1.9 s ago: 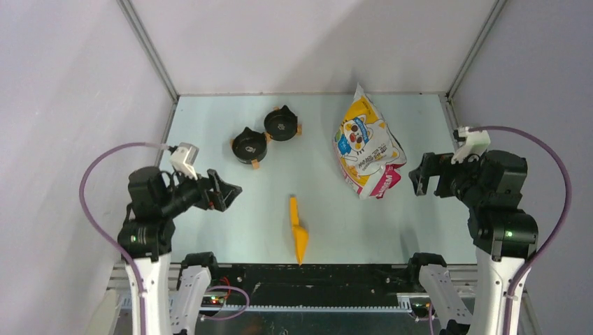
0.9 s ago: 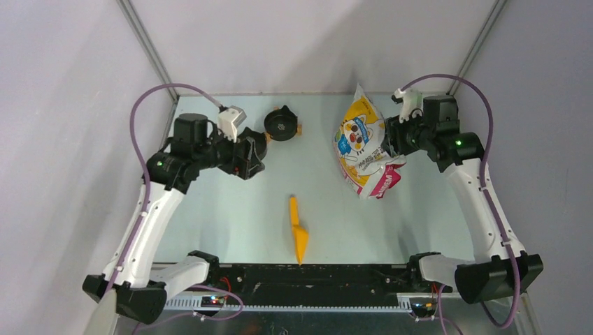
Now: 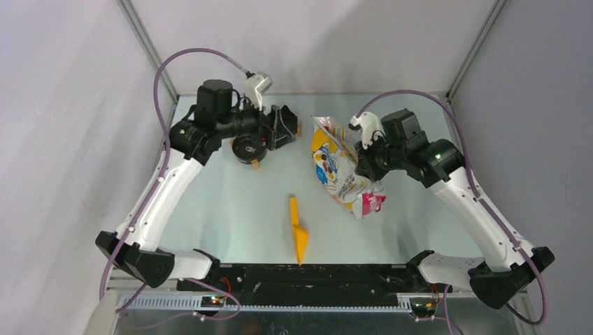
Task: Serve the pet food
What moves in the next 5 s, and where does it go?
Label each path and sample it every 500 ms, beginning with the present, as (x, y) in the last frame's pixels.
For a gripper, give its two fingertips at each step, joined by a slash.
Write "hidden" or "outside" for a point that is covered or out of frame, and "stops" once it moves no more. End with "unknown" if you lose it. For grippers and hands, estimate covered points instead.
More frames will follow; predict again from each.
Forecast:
robot's left gripper: (278, 127)/(295, 137) (298, 141)/(314, 149) (318, 115)/(330, 127) (331, 155)/(347, 171) (344, 159)/(356, 168) (340, 160)/(353, 170) stops
robot's right gripper: (356, 171)/(356, 171) (347, 171)/(358, 165) (362, 151)/(376, 145) (363, 164)/(372, 160) (361, 173)/(370, 168) stops

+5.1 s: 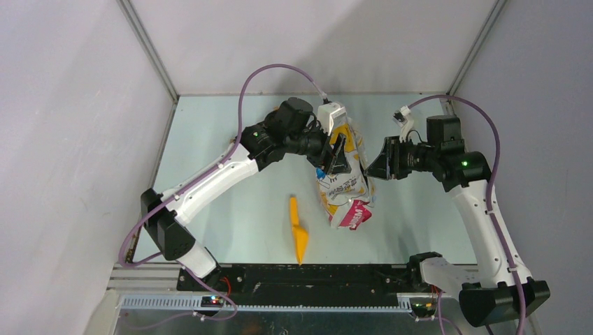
robot's left gripper: (336, 158)/(350, 170) (336, 158)/(350, 170) (336, 157)/(350, 169) (342, 149)/(357, 157) (355, 161)/(369, 166) (357, 164)/(367, 167) (362, 165)/(366, 166) (340, 158)/(340, 158) (329, 139)/(346, 144) (333, 132)/(337, 133) (318, 109)/(318, 109)
robot's right gripper: (365, 172)/(371, 170) (367, 173)/(374, 171) (374, 167)/(381, 164) (377, 166)/(384, 163) (372, 167)/(379, 165) (372, 168)/(376, 167) (371, 168)/(374, 167) (384, 160)/(384, 160) (358, 153)/(373, 148) (368, 136)/(368, 136) (380, 131)/(381, 131)

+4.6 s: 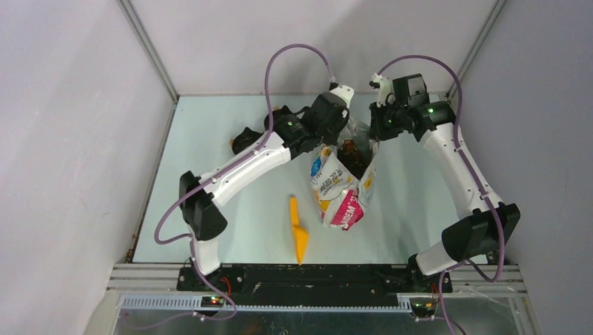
pet food bag: (345, 174) (346, 172) (347, 169) (351, 167) (357, 163) stops
robot's left gripper: (332, 130)/(332, 130) (313, 105)/(319, 109) (323, 126)/(343, 135) (327, 159)/(327, 159) (330, 144)/(330, 144) (303, 118)/(327, 134) (260, 181)/(278, 202) (263, 197)/(272, 222) (281, 185)/(296, 204) (276, 197)/(289, 213) (290, 222)/(282, 240)
robot's right gripper: (370, 136)/(370, 136) (376, 131)/(384, 128) (372, 141)/(388, 137) (382, 153)/(382, 153) (386, 137)/(386, 137) (391, 117)/(421, 112) (403, 191)/(434, 178) (407, 204)/(438, 190) (408, 207)/(436, 189) stops

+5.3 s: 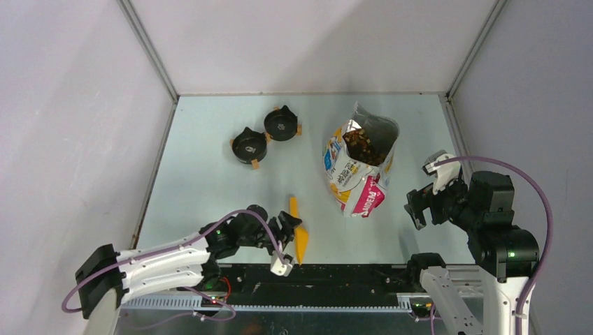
orange plastic scoop: (298, 231) (298, 231) (295, 213) (290, 187) (296, 167) (302, 157) (310, 150) (320, 142) (325, 138) (323, 156) (317, 186)
robot's left gripper: (301, 222)/(293, 236) (302, 235)/(300, 236) (299, 207)/(299, 207) (288, 177)/(288, 177) (294, 154)/(294, 154) (304, 146)/(304, 146) (301, 132)/(309, 148) (281, 127)/(296, 144) (299, 156)/(303, 161) (300, 164)/(300, 165) (287, 194)/(288, 196)
robot's right gripper: (405, 204)/(433, 188) (405, 205)/(432, 189) (401, 206)/(427, 191) (382, 171)/(400, 163) (344, 159)/(356, 151) (322, 151)/(333, 145) (328, 143)/(328, 143) (339, 136)/(339, 136) (345, 130)/(345, 131) (349, 137)/(354, 139) (351, 180)/(354, 160)

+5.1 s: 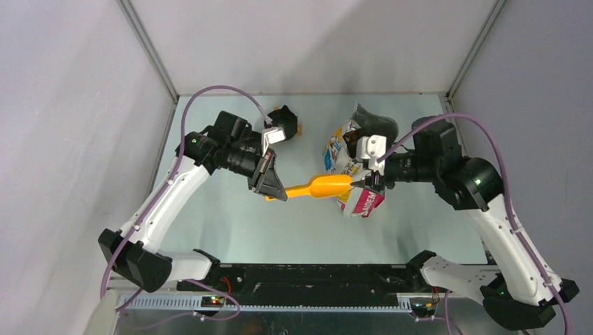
orange plastic scoop: (316, 188) (315, 193) (323, 187) (337, 162) (325, 164) (322, 167) (322, 167) (321, 170) (320, 170) (318, 173) (315, 149)
robot's left gripper: (286, 196)/(287, 197) (287, 201)/(287, 202) (288, 186)/(291, 190) (292, 146)/(297, 146) (295, 149)/(297, 148) (300, 153)/(302, 153) (299, 153)/(302, 152) (301, 154)/(304, 152) (304, 155)/(305, 155) (302, 164)/(303, 165) (296, 138)/(297, 142)
robot's right gripper: (350, 181)/(351, 161) (327, 188)/(325, 174) (324, 177)/(324, 176) (341, 161)/(341, 161) (330, 164)/(330, 163) (327, 164)/(327, 164) (326, 164)/(327, 164) (324, 166)/(324, 165) (323, 164)/(324, 164) (334, 172)/(344, 157) (381, 123)/(405, 114)

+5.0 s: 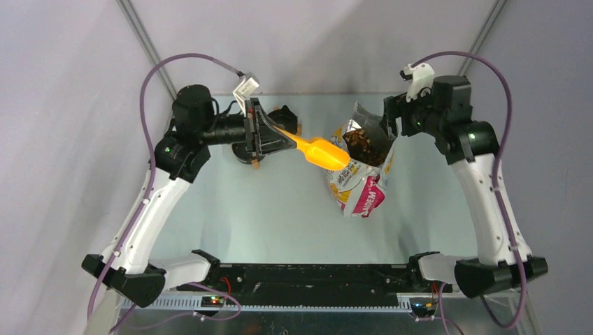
pet food bag: (361, 161) (361, 161) (357, 161) (351, 164) (350, 167) (351, 167) (352, 168) (351, 168) (355, 167) stops
orange plastic scoop: (315, 149) (312, 146) (314, 128) (323, 129) (332, 142) (337, 152) (337, 151) (336, 150) (335, 145) (333, 132) (337, 132)
robot's left gripper: (296, 140)/(297, 143) (298, 139)/(301, 143) (300, 130)/(302, 135) (325, 124)/(329, 128) (328, 133)/(332, 138) (334, 142)/(338, 146) (337, 146)/(341, 150) (335, 151)/(339, 152) (334, 146)/(338, 146) (316, 124)/(319, 122) (319, 129)/(321, 127)
robot's right gripper: (381, 123)/(405, 114) (385, 134)/(392, 133) (386, 129)/(386, 129) (363, 129)/(363, 129) (364, 132)/(364, 132) (366, 133)/(366, 133) (369, 134)/(369, 134) (373, 136)/(373, 136) (377, 137)/(377, 137) (382, 139)/(382, 139) (383, 139)/(383, 139)

